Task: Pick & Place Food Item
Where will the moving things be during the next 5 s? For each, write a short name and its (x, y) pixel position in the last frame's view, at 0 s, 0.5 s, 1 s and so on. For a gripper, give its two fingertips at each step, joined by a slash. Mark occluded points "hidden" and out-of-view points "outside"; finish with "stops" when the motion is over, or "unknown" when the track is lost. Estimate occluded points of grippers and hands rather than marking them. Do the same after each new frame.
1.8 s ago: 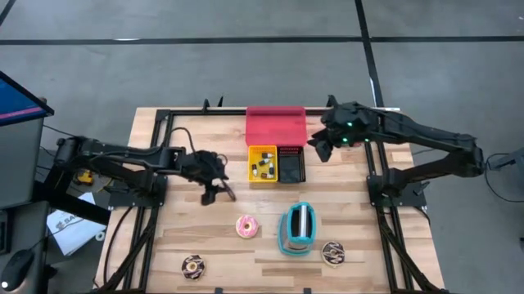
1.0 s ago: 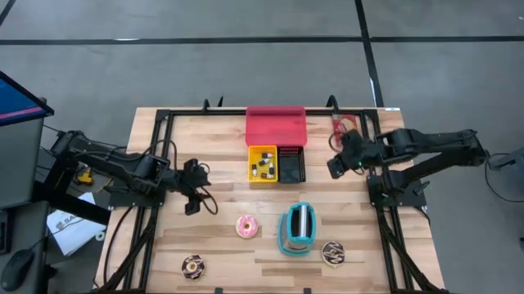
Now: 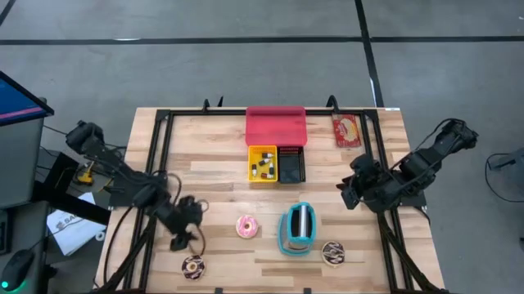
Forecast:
chocolate donut with white drizzle: (193, 267) (193, 267) (193, 267) (193, 267) (193, 267) (194, 267) (195, 267) (197, 267) (208, 258) (234, 198) (251, 153)
robot's left gripper: (200, 226)/(198, 240) (188, 250)/(186, 263) (193, 254)/(192, 269) (192, 251)/(192, 265) (193, 253)/(193, 266) (192, 257)/(193, 267) (192, 258)/(192, 265) (194, 260)/(195, 265) (205, 250)/(206, 255) (230, 192)/(232, 196) (245, 145)/(247, 148)
robot's right gripper: (338, 185)/(343, 181) (337, 186)/(342, 181) (336, 186)/(340, 181) (336, 186)/(340, 181) (336, 187)/(340, 181) (336, 186)/(340, 181) (336, 186)/(341, 181) (336, 186)/(341, 181) (335, 186)/(340, 181) (335, 171)/(339, 166) (328, 141)/(332, 138)

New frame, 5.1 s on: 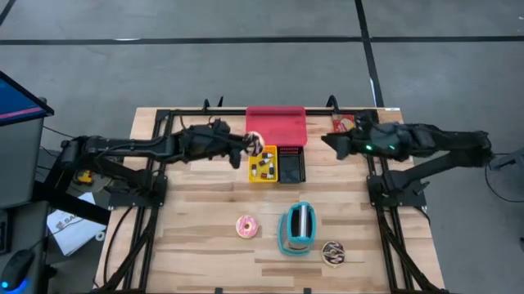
chocolate donut with white drizzle: (254, 144) (277, 131) (277, 130) (277, 130) (277, 130) (278, 131) (282, 132) (286, 134) (292, 141) (292, 152) (289, 157)
robot's left gripper: (249, 140)/(251, 142) (271, 126)/(273, 129) (272, 124)/(274, 127) (272, 124)/(274, 127) (272, 124)/(274, 127) (273, 128)/(275, 131) (262, 125)/(266, 131) (249, 124)/(254, 130) (240, 127)/(245, 133) (237, 129)/(242, 136) (234, 140)/(238, 144)
robot's right gripper: (323, 137)/(328, 135) (297, 125)/(303, 123) (284, 127)/(290, 124) (278, 130)/(283, 127) (278, 130)/(282, 128) (279, 130)/(282, 128) (279, 130)/(282, 128) (288, 132)/(292, 131) (295, 140)/(298, 139) (294, 149)/(296, 150) (290, 154)/(293, 155)

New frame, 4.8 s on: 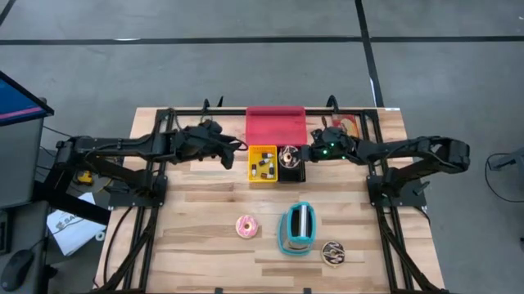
robot's left gripper: (236, 138)/(241, 143) (233, 140)/(238, 145) (233, 141)/(238, 146) (233, 140)/(238, 145) (233, 141)/(238, 146) (233, 141)/(238, 146) (233, 141)/(238, 146) (233, 144)/(236, 151) (233, 149)/(236, 157) (233, 151)/(237, 159) (234, 154)/(237, 163)
robot's right gripper: (291, 153)/(294, 154) (289, 156)/(292, 156) (290, 154)/(293, 154) (291, 155)/(295, 155) (289, 154)/(294, 154) (291, 155)/(296, 155) (295, 152)/(301, 152) (313, 189)/(318, 188) (336, 241)/(342, 239) (338, 243)/(342, 235) (332, 251)/(338, 242)

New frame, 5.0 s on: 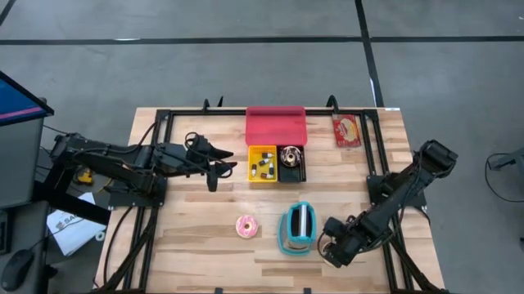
chocolate donut with white drizzle: (333, 253) (333, 253) (333, 253) (333, 253) (333, 253) (333, 252) (327, 219) (321, 185) (313, 159) (296, 165) (290, 165)
robot's right gripper: (332, 251)/(338, 242) (336, 251)/(342, 242) (334, 251)/(340, 242) (333, 254)/(339, 245) (333, 254)/(340, 246) (334, 251)/(339, 245) (332, 245)/(336, 242) (334, 196)/(339, 194) (311, 149)/(316, 148) (292, 161)/(296, 159) (291, 161)/(296, 159)

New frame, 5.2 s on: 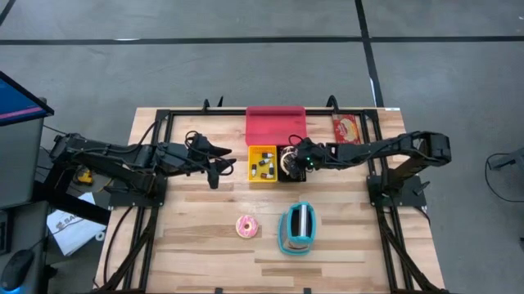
robot's left gripper: (232, 151)/(236, 159) (232, 150)/(236, 159) (232, 151)/(236, 159) (232, 151)/(236, 159) (222, 190)/(224, 200) (233, 213)/(235, 224) (238, 211)/(241, 222) (244, 211)/(247, 223) (245, 214)/(247, 226) (245, 214)/(247, 222) (247, 215)/(248, 221)
robot's right gripper: (291, 160)/(296, 158) (291, 158)/(299, 154) (290, 161)/(297, 157) (296, 159)/(304, 155) (310, 150)/(316, 148) (315, 160)/(319, 159) (315, 169)/(319, 168) stops

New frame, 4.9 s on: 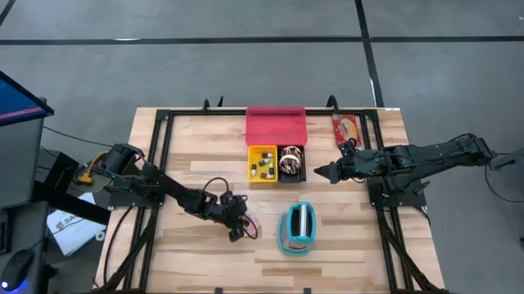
pink frosted donut: (248, 225) (255, 215) (270, 180) (280, 164) (286, 166) (291, 167) (292, 170) stops
robot's left gripper: (246, 216)/(248, 221) (252, 211)/(254, 217) (266, 166)/(268, 172) (279, 156)/(281, 162) (289, 160)/(290, 166) (288, 156)/(290, 164) (288, 158)/(290, 167) (281, 148)/(284, 158) (248, 162)/(251, 171) (232, 149)/(235, 157) (231, 144)/(234, 153)
robot's right gripper: (315, 170)/(320, 168) (316, 170)/(320, 168) (316, 169)/(321, 168) (316, 163)/(321, 163) (316, 163)/(321, 163) (316, 163)/(321, 163) (316, 163)/(321, 163) (315, 163)/(320, 163) (315, 158)/(320, 157) (329, 140)/(335, 142) (319, 147)/(325, 145)

